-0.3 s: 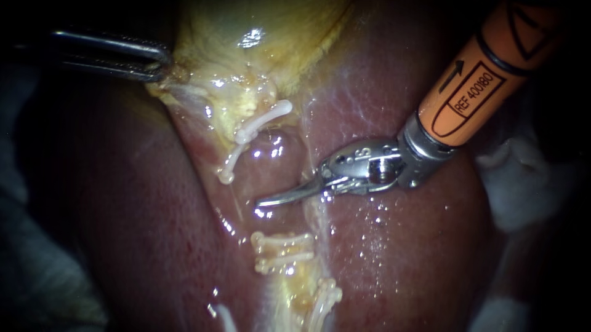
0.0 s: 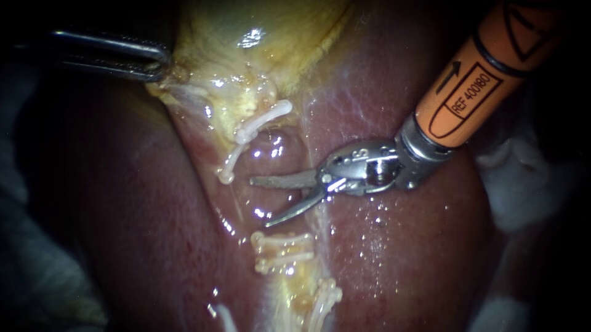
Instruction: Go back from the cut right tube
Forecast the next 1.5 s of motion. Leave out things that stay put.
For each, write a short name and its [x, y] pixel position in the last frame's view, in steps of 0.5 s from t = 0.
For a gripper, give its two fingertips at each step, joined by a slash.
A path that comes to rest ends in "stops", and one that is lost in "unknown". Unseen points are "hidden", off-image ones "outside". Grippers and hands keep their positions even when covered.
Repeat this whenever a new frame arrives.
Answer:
yellow-green gallbladder: [251, 57] [252, 54] [259, 58] [265, 61]
left gripper (grasping forceps): [171, 55]/[163, 76] [168, 51]/[161, 71] [182, 60]/[174, 79] [196, 69]/[188, 88]
right gripper (curved scissors): [250, 181]/[265, 225] [291, 172]/[298, 221] [323, 167]/[328, 220] [355, 162]/[358, 218]

